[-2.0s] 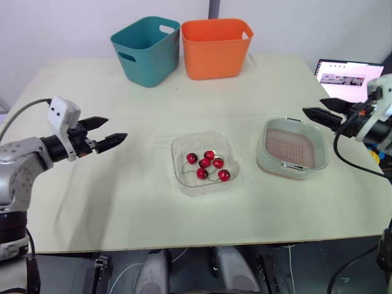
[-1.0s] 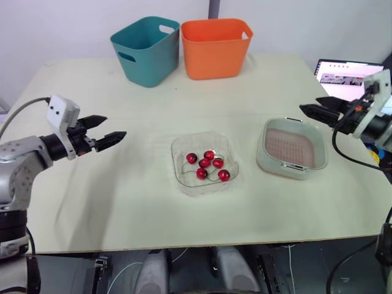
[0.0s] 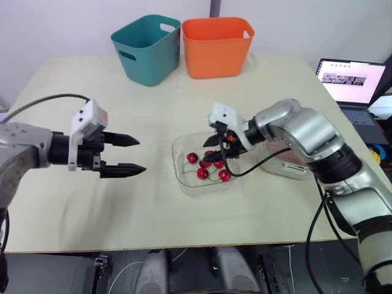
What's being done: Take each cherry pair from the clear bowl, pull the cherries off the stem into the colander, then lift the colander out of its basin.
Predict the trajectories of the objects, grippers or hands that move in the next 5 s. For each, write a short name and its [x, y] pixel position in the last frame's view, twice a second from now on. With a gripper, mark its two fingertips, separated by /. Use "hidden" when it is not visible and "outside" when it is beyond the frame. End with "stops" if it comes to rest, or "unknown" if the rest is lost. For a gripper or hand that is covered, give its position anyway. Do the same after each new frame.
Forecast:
red cherry: [202, 173] [202, 173] [201, 174] [201, 173] [202, 166] [207, 148] [214, 122] [219, 102] [217, 101] [218, 97] [210, 88]
red cherry: [192, 158] [192, 158] [192, 158] [192, 157] [194, 154] [196, 138] [199, 112] [200, 91] [198, 92] [191, 98] [179, 96]
green cherry stem: [187, 169] [187, 169] [186, 169] [186, 168] [188, 161] [191, 140] [196, 108] [199, 82] [197, 80] [194, 77] [183, 73]
left gripper: [140, 143]/[146, 169] [141, 145]/[148, 171] [141, 145]/[148, 170] [141, 144]/[148, 170] [140, 144]/[146, 171] [155, 122]/[157, 150] [180, 86]/[177, 114] [200, 59]/[194, 85] [203, 67]/[199, 84] [204, 69]/[202, 77] [194, 66]/[194, 69]
right gripper: [203, 146]/[202, 160] [202, 164]/[203, 182] [200, 166]/[201, 183] [199, 166]/[200, 183] [201, 160]/[201, 174] [206, 142]/[205, 155] [214, 114]/[212, 128] [220, 92]/[217, 106] [219, 92]/[215, 105] [220, 91]/[216, 106] [225, 89]/[229, 100]

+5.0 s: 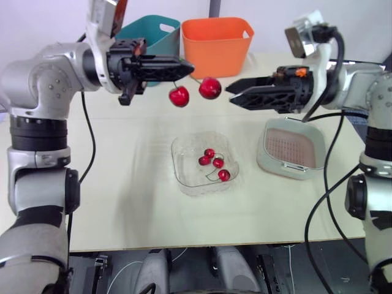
red cherry: [210, 88] [203, 83] [214, 86] [212, 90] [212, 91] [216, 103] [260, 99] [287, 128] [292, 148] [288, 155] [288, 157]
red cherry: [179, 96] [175, 90] [186, 92] [185, 97] [188, 97] [186, 88] [179, 91] [180, 99] [180, 101] [184, 88] [189, 84]
green cherry stem: [183, 73] [180, 71] [191, 73] [190, 77] [192, 77] [195, 69] [186, 73] [188, 84] [188, 86] [192, 71] [197, 63]
left gripper: [194, 66]/[194, 69] [191, 66]/[190, 69] [203, 69]/[202, 72] [202, 75]/[201, 78] [205, 74]/[204, 77] [203, 63]/[202, 66] [195, 70]/[194, 72] [196, 80]/[195, 82] [195, 82]/[195, 85] [200, 65]/[199, 68] [204, 56]/[203, 58]
right gripper: [225, 89]/[229, 100] [236, 76]/[225, 96] [211, 82]/[198, 107] [206, 85]/[195, 104] [202, 89]/[197, 100] [206, 102]/[202, 111] [251, 98]/[246, 105] [283, 123]/[276, 131] [290, 119]/[279, 129] [238, 100]/[227, 110] [200, 93]/[191, 100]

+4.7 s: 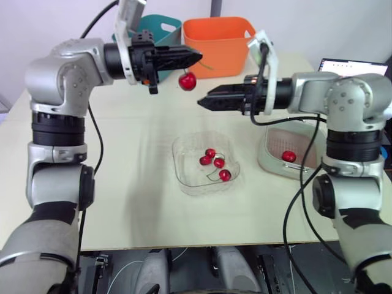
red cherry: [187, 81] [190, 86] [193, 92] [212, 113] [290, 124] [295, 138] [292, 148] [295, 150] [295, 152] [296, 153] hidden
green cherry stem: [195, 61] [197, 64] [199, 66] [198, 69] [191, 81] [184, 99] [160, 113] [125, 136] [122, 151] [119, 166] [118, 171]
left gripper: [203, 55]/[202, 57] [205, 56]/[204, 59] [207, 58]/[207, 61] [205, 60]/[204, 63] [198, 74]/[198, 76] [191, 94]/[191, 96] [166, 108]/[166, 110] [133, 124]/[132, 130] [139, 125]/[140, 141] [146, 125]/[148, 151] [156, 135]/[157, 165]
right gripper: [206, 93]/[197, 102] [195, 92]/[187, 99] [184, 91]/[178, 96] [199, 113]/[195, 117] [278, 124]/[274, 127] [293, 128]/[283, 134] [263, 119]/[249, 134] [211, 115]/[204, 138] [217, 123]/[211, 147] [222, 132]/[218, 156] [213, 141]/[212, 160]

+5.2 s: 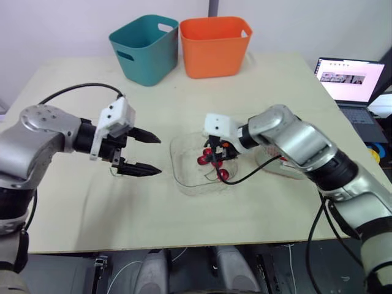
red cherry: [204, 160] [203, 161] [202, 158] [200, 145] [198, 133] [204, 133] [198, 159] [194, 165] stops
red cherry: [208, 153] hidden hidden hidden [206, 136] [206, 127] [198, 148] [196, 156] stops
green cherry stem: hidden hidden hidden hidden hidden [219, 129] [209, 153] [206, 158] hidden hidden hidden
left gripper: [161, 142]/[162, 171] [157, 144]/[162, 170] [157, 140]/[163, 167] [158, 134]/[164, 160] [158, 127]/[166, 152] [151, 98]/[160, 120] [161, 104]/[169, 126] [162, 110]/[169, 132] [153, 129]/[157, 155] [155, 135]/[158, 163] [155, 135]/[159, 162]
right gripper: [204, 146]/[205, 160] [200, 154]/[200, 168] [198, 153]/[198, 166] [197, 140]/[196, 152] [197, 128]/[194, 138] [197, 130]/[198, 140] [191, 157]/[196, 164] [202, 136]/[201, 156] [194, 155]/[191, 166] [190, 163]/[189, 170] [188, 162]/[186, 169]

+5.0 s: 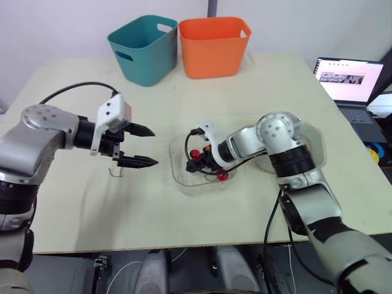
red cherry: [194, 164] [191, 163] [199, 159] [207, 141] [211, 115] [211, 107] [212, 103] [211, 100] [206, 97] [201, 92] [203, 93]
red cherry: [195, 154] [192, 155] [197, 152] [202, 135] [202, 110] [197, 107] [196, 102] [195, 98] [190, 93] [184, 90] [186, 90]
green cherry stem: hidden hidden hidden [211, 125] [210, 94] [204, 89] [203, 85] [203, 82] [196, 78] [190, 73] [192, 74]
left gripper: [155, 135]/[159, 162] [155, 135]/[158, 162] [155, 134]/[158, 161] [156, 117]/[160, 144] [171, 84]/[175, 110] [201, 64]/[207, 86] [213, 70]/[216, 81] [216, 76]/[217, 79] [210, 71]/[210, 74] [204, 66]/[204, 68] [206, 66]/[206, 69]
right gripper: [188, 162]/[186, 170] [186, 159]/[184, 166] [194, 155]/[193, 162] [203, 136]/[201, 146] [208, 108]/[205, 122] [207, 100]/[207, 115] [207, 96]/[207, 111] [208, 91]/[208, 112] [212, 85]/[208, 108] [210, 84]/[201, 93] [199, 88]/[193, 93]

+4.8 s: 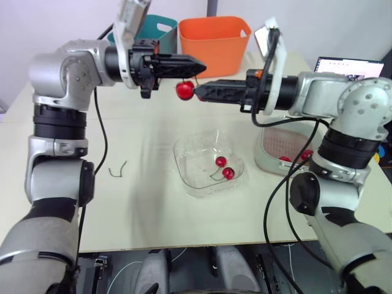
red cherry: [203, 92] [204, 95] [206, 100] [211, 91] [213, 91] [214, 95] [215, 97] [214, 104] [213, 129] [275, 111] [282, 138]
red cherry: [185, 90] [186, 90] [188, 92] [186, 87] [187, 89] [188, 93] [190, 96] [190, 97] [188, 88] [184, 99] [178, 107]
green cherry stem: [191, 73] [193, 74] [196, 77] [194, 71] [195, 72] [196, 76] [198, 79] [198, 81] [198, 73] [193, 86] [186, 96]
left gripper: [206, 66]/[206, 69] [207, 66]/[207, 69] [209, 68]/[209, 71] [207, 62]/[207, 65] [208, 65]/[208, 67] [210, 70]/[210, 72] [212, 73]/[212, 75] [211, 75]/[211, 77] [208, 64]/[208, 67] [203, 78]/[202, 81] [196, 91]/[196, 93]
right gripper: [199, 86]/[193, 91] [198, 91]/[193, 95] [199, 100]/[194, 104] [204, 120]/[200, 124] [210, 108]/[201, 119] [214, 93]/[200, 110] [203, 97]/[196, 107] [201, 104]/[197, 111] [201, 130]/[197, 136] [263, 110]/[258, 116] [286, 123]/[273, 131]

